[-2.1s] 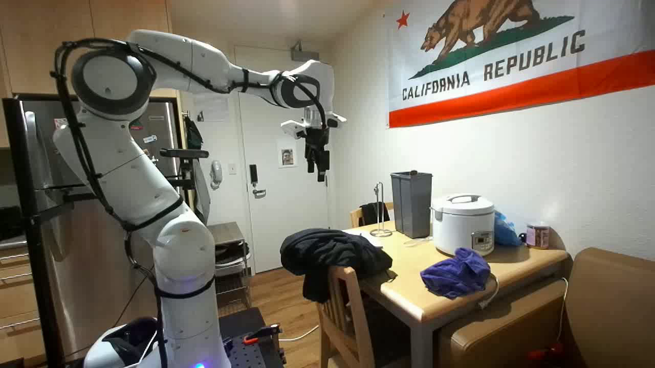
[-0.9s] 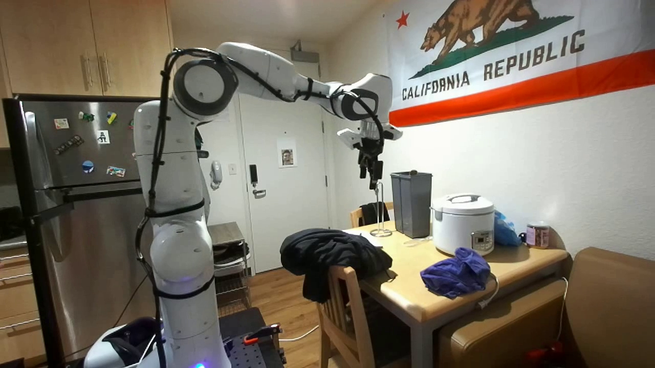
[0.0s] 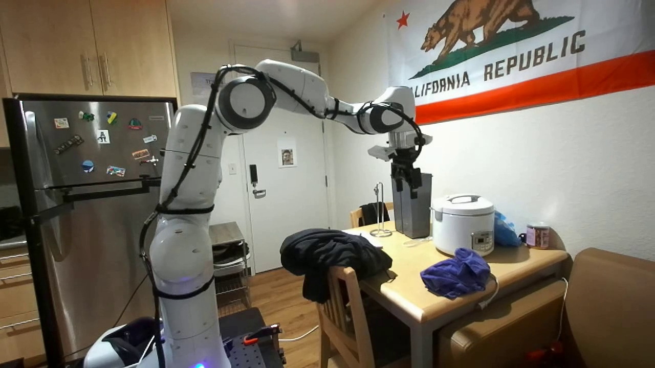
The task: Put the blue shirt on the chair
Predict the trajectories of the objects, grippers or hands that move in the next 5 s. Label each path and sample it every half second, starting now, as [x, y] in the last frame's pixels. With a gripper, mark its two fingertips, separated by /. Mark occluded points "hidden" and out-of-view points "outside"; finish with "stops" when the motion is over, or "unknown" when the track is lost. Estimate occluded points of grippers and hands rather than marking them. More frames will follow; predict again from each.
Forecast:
blue shirt: [455, 273] [455, 273] [455, 273] [455, 273] [455, 273] [455, 273] [456, 273] [457, 274] [461, 270] [463, 257] [460, 238]
gripper: [413, 197]/[400, 190] [433, 230]/[417, 223] [436, 234]/[419, 227] [445, 241]/[426, 233] [449, 262]/[431, 253] [450, 269]/[431, 259] [452, 275]/[434, 265] [448, 275]/[442, 271] [450, 268]/[448, 267] [457, 242]/[455, 241] [454, 209]/[452, 209]

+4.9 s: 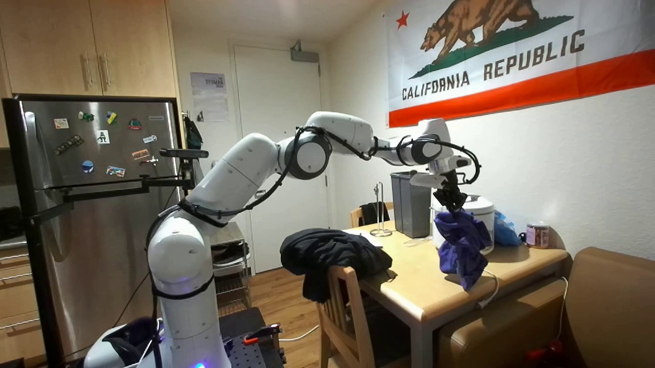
blue shirt: [463, 245] [451, 219] [433, 211] [433, 212] [435, 211] [411, 204] [388, 195] [377, 191] [375, 193] [362, 197] [349, 202]
gripper: [456, 217]/[454, 216] [442, 192]/[440, 192] [425, 180]/[423, 180] [424, 183]/[422, 183] [425, 179]/[423, 180] [405, 173]/[403, 173] [381, 165]/[379, 166] [369, 159]/[367, 160] [368, 161]/[366, 162] [358, 169]/[357, 170] [342, 170]/[341, 171]

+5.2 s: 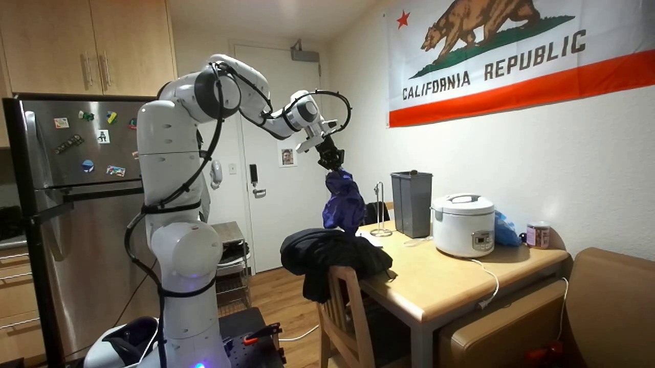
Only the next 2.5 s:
blue shirt: [344, 203] [338, 210] [323, 211] [314, 231] [311, 248] [311, 248]
gripper: [341, 175]/[339, 176] [332, 189]/[331, 189] [308, 187]/[307, 187] [305, 192]/[298, 193] [308, 185]/[294, 186] [306, 167]/[292, 171]

